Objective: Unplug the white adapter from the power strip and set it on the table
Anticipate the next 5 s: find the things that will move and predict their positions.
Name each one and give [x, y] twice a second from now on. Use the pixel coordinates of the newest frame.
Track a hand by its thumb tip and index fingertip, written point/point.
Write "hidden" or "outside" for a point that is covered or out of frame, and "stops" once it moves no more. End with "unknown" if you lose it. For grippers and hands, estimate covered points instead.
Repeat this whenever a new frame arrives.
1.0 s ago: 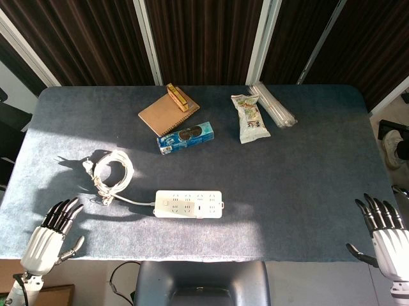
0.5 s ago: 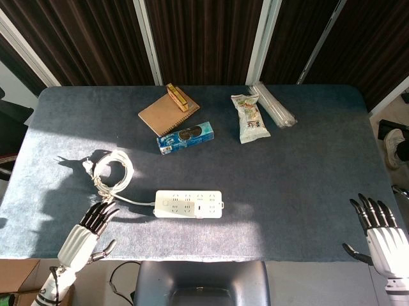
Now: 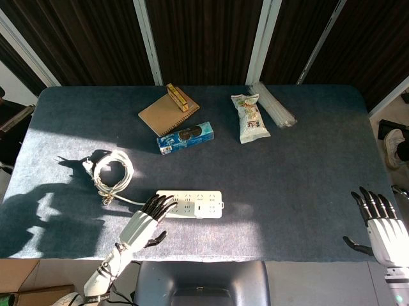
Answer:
white adapter: [199, 210] [199, 210] hidden hidden hidden hidden hidden hidden [198, 210] [165, 206] [125, 213]
left robot hand: [166, 232]/[177, 203] [192, 223]/[205, 196] [200, 221]/[213, 195] [201, 220]/[214, 195] [202, 219]/[213, 200] [205, 219]/[214, 201] [208, 220]/[217, 203] [208, 221]/[217, 203] [201, 218]/[210, 200] [168, 214]/[176, 191] [124, 224]/[127, 195]
right robot hand: [344, 237]/[352, 193] [346, 237]/[355, 192] [347, 237]/[356, 192] [346, 238]/[354, 193] [325, 236]/[325, 198] [282, 230]/[266, 206] [247, 230]/[226, 214] [235, 231]/[214, 216] [236, 229]/[216, 213] [253, 221]/[234, 200] [284, 223]/[270, 196]

